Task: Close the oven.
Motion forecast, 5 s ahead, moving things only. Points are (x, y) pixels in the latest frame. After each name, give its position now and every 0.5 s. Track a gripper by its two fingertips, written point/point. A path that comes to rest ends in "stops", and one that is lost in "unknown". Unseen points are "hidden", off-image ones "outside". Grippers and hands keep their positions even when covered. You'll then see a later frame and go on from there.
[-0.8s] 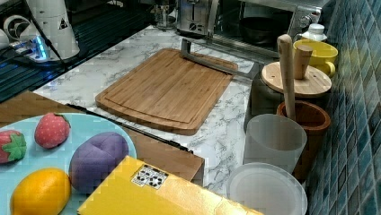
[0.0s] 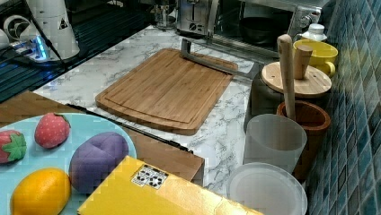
glass toaster oven door: (230, 54) (230, 54) (230, 54) (230, 54) (230, 54) (230, 54) (230, 54) (230, 54) (232, 49) (237, 39) (243, 32)
robot gripper: outside outside (214, 24)/(197, 17) (214, 32)/(196, 26) (213, 45)/(193, 40) (213, 55)/(192, 52) (215, 57)/(196, 53) (217, 56)/(198, 53) (220, 49)/(201, 46) (226, 33)/(208, 29) outside

